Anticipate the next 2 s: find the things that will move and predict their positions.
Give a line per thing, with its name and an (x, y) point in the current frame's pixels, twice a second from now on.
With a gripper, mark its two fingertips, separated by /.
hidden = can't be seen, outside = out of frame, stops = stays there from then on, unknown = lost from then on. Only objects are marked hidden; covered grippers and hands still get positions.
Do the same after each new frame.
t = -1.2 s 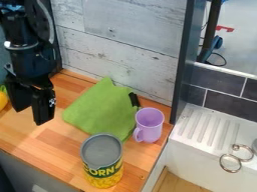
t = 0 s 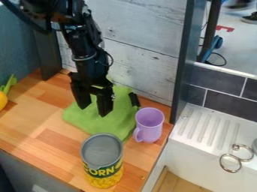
green cloth: (103, 110) (93, 109) (82, 109) (70, 105) (58, 101)
black robot gripper: (83, 108)/(103, 116) (74, 113)/(95, 120) (66, 118)/(87, 125) (49, 106)/(72, 111) (32, 95)/(57, 98)

